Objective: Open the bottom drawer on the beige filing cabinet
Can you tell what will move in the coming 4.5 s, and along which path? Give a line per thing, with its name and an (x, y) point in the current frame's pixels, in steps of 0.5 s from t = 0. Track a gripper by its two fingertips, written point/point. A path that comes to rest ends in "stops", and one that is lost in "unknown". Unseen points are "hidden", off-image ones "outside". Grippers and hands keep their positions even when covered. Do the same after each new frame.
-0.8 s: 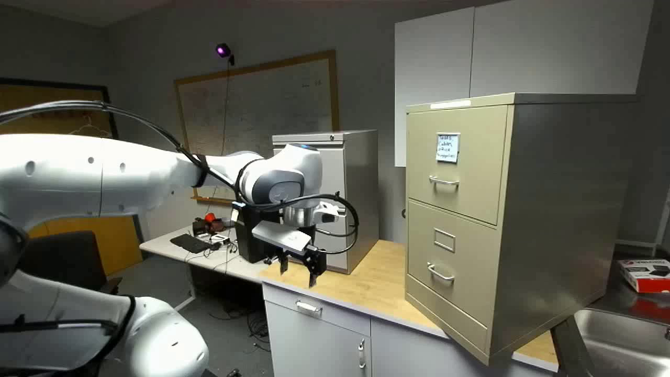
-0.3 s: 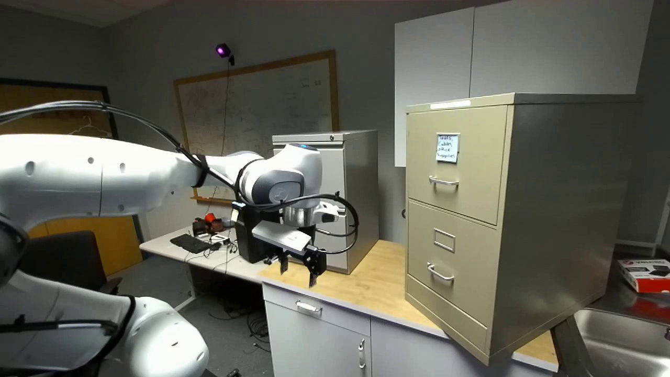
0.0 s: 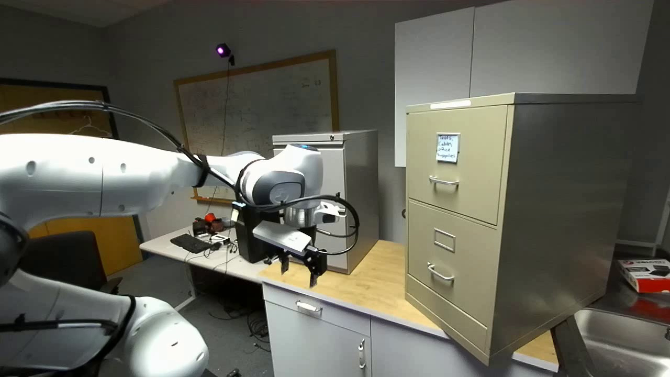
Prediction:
gripper: (313, 285)/(287, 272) (337, 286)/(314, 267) (366, 272)/(352, 247) (387, 277)/(381, 251) (403, 294)/(401, 267) (420, 300)/(423, 273) (428, 295)/(434, 269) (439, 295)/(445, 269) (441, 293)/(446, 267) (437, 287)/(439, 275)

